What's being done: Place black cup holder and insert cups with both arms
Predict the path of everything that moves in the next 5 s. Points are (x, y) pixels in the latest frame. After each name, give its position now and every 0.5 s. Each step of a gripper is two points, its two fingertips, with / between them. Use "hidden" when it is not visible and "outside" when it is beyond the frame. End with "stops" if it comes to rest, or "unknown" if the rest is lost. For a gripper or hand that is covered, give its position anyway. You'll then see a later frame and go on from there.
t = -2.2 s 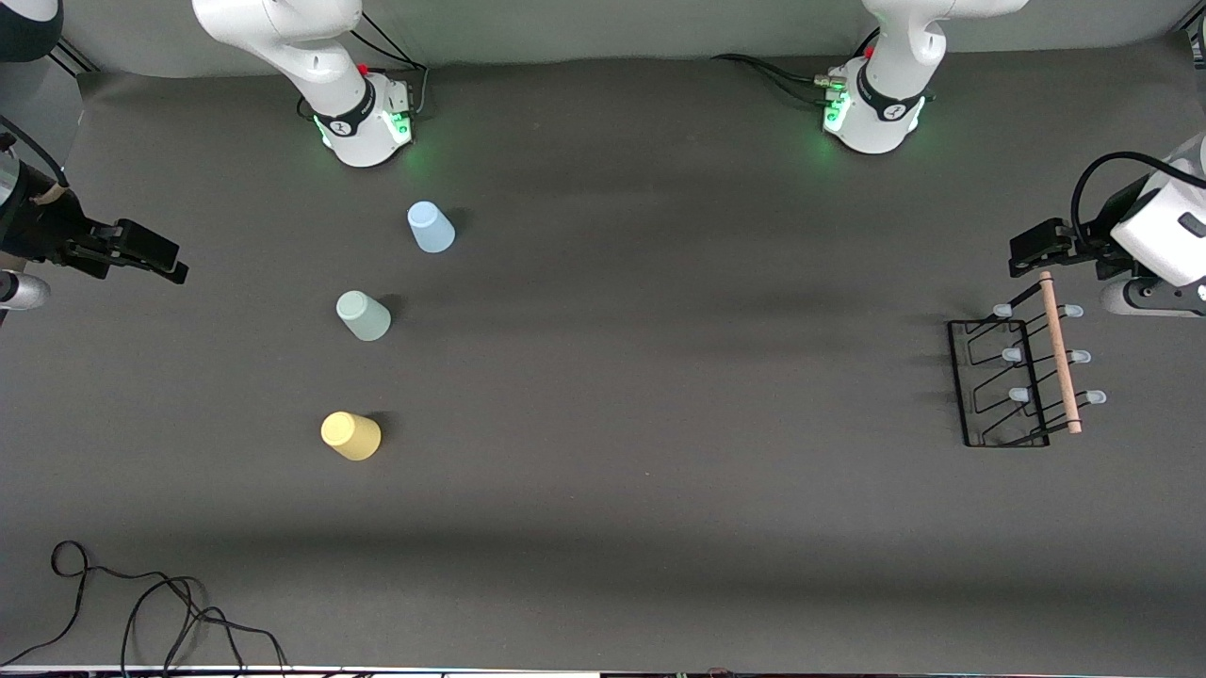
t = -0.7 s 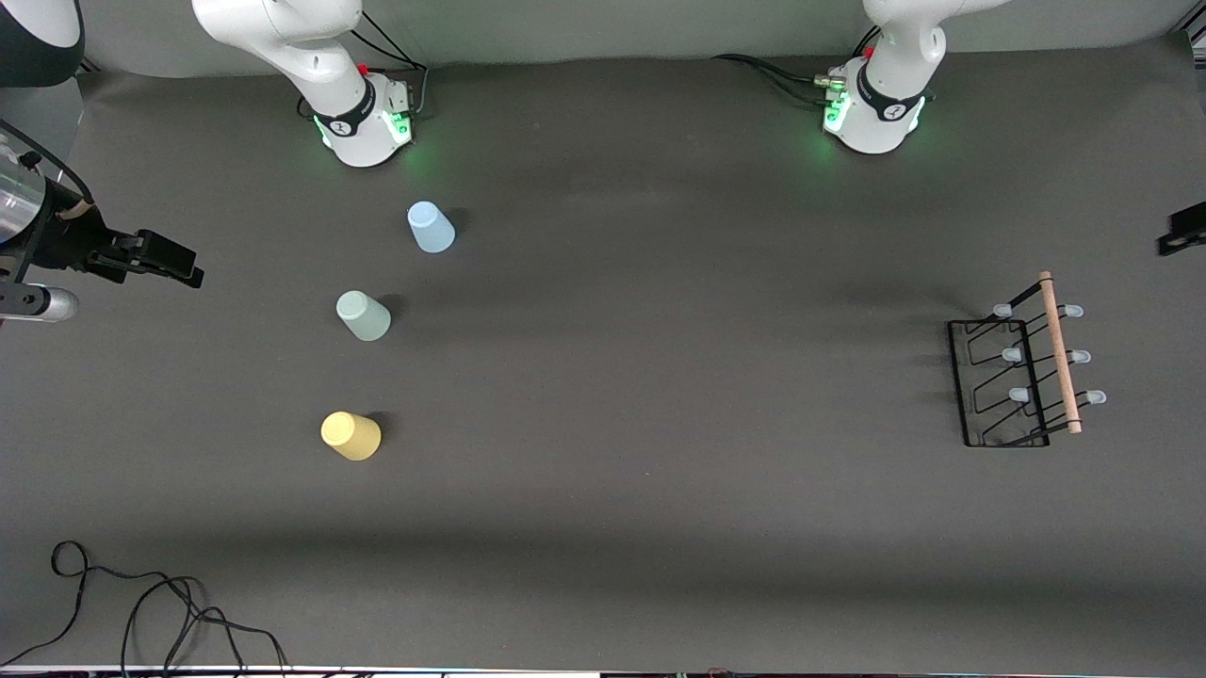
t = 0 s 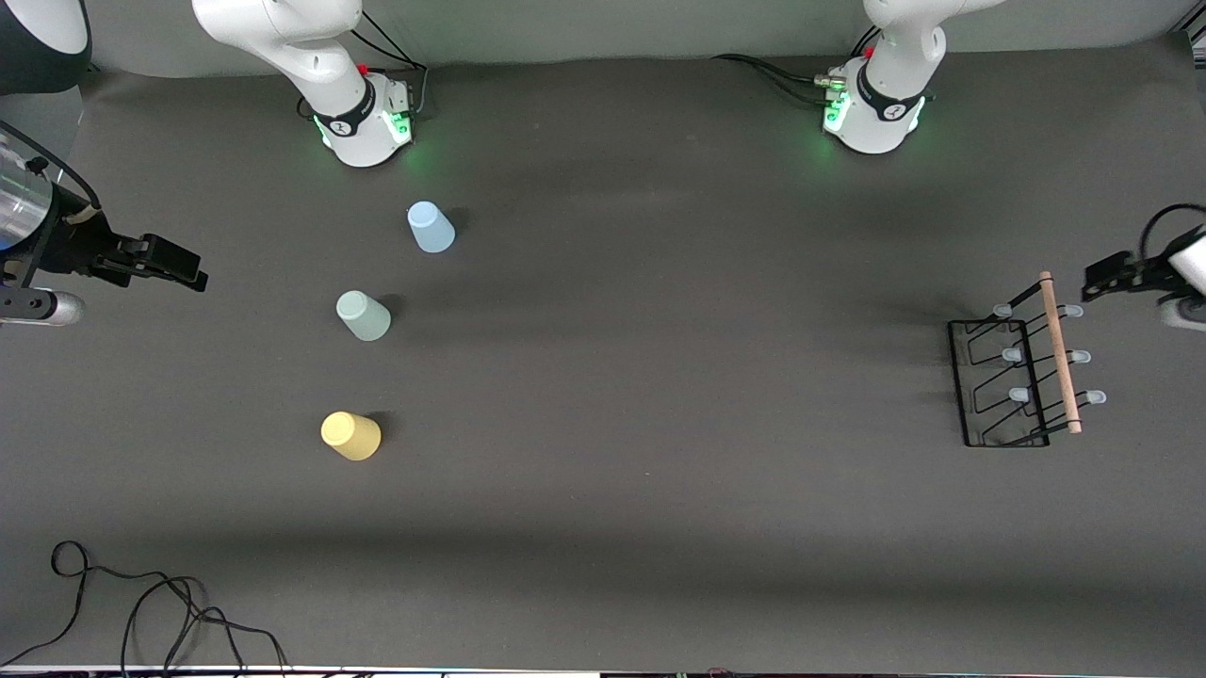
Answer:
black wire cup holder with wooden handle: (1019, 371) (1019, 371) (1019, 373) (1045, 367) (1085, 352) (987, 343) (752, 331) (608, 322) (574, 338) (568, 354) (571, 356)
robot's left gripper: (1087, 297)/(1158, 307) (1040, 326)/(1102, 336) (1039, 338)/(1078, 344) (1061, 345)/(1072, 346) (1171, 307)/(1185, 308) (1017, 315)/(1030, 315) (742, 288)/(754, 286) (581, 263)/(592, 262) (558, 296)/(569, 295) (552, 318)/(562, 317) (544, 321)/(576, 319)
robot's right gripper: (132, 280)/(202, 284) (136, 281)/(205, 286) (137, 281)/(206, 286) (137, 280)/(207, 282) (148, 277)/(216, 279) (177, 290)/(242, 291) (252, 318)/(309, 318) (311, 305)/(360, 304) (332, 313)/(378, 312) (343, 312)/(376, 312) (320, 307)/(355, 306)

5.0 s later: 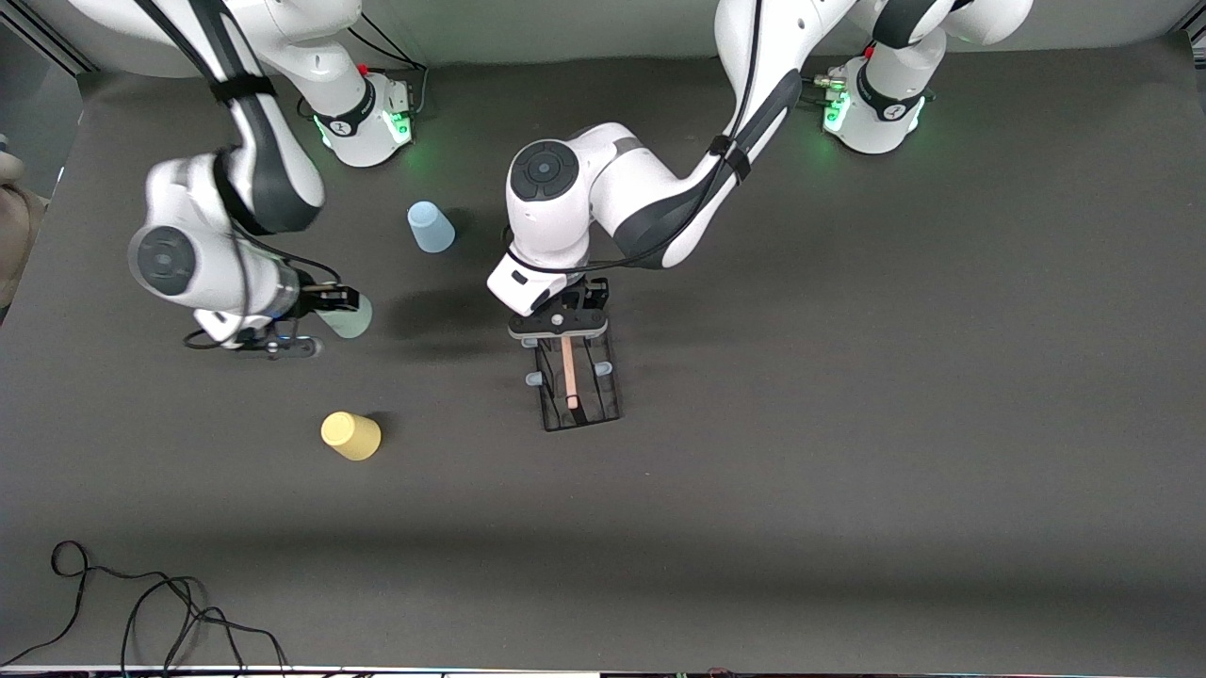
pale green cup: (343, 313) (378, 301) (492, 287) (518, 303) (533, 304) (532, 309) stops
yellow cup: (350, 435) (350, 435) (350, 435) (350, 435) (350, 435) (350, 435) (350, 435) (353, 436) (377, 426) (451, 400) (527, 372)
robot's left gripper: (543, 321)/(576, 319) (580, 303)/(644, 302) (840, 280)/(908, 285) (981, 279)/(1053, 283) (1021, 246)/(1102, 250) stops
robot's right gripper: (318, 306)/(352, 305) (348, 293)/(385, 293) (472, 272)/(510, 275) (495, 291)/(531, 296) (472, 306)/(526, 315) (342, 381)/(398, 384) (292, 420)/(344, 426) (325, 427)/(370, 434) (339, 421)/(373, 422) (414, 394)/(451, 401) (522, 347)/(559, 352)

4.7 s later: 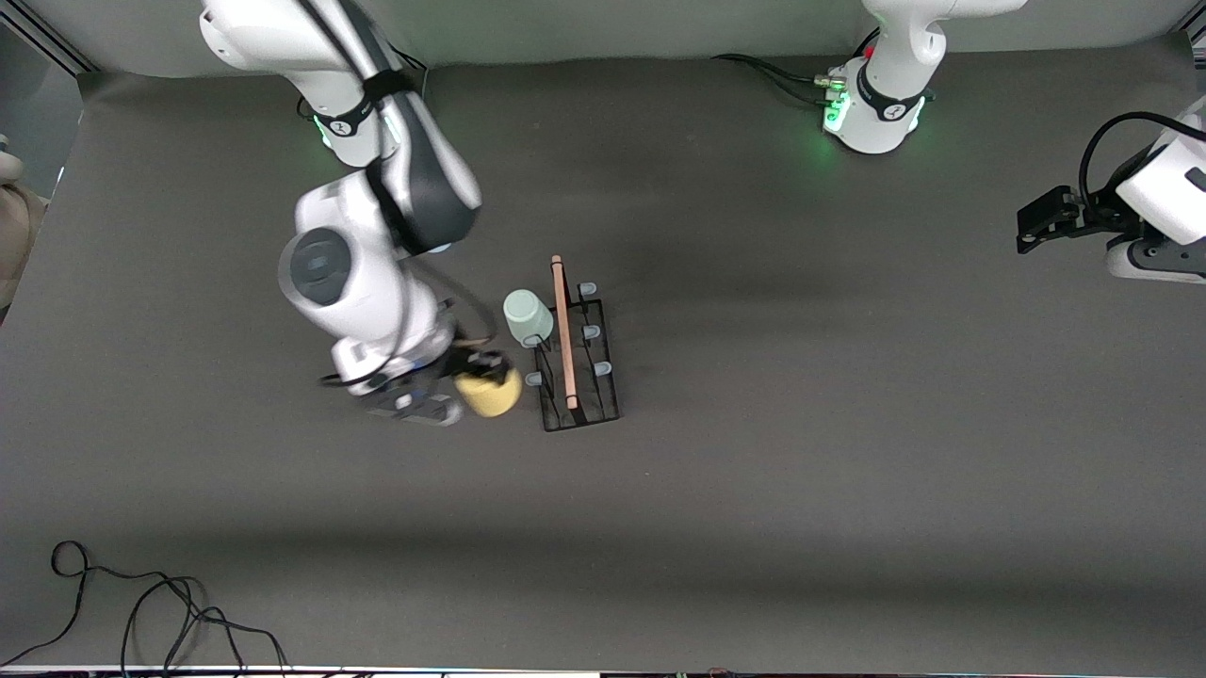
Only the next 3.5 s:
yellow cup: (488, 388) (546, 364) (548, 374) (549, 384) stops
robot's right gripper: (462, 374)/(499, 380) (524, 348)/(561, 353) (513, 371)/(550, 378) (508, 382)/(555, 392) (400, 391)/(456, 396) (280, 358)/(337, 361) (246, 334)/(312, 329) (191, 305)/(258, 303)

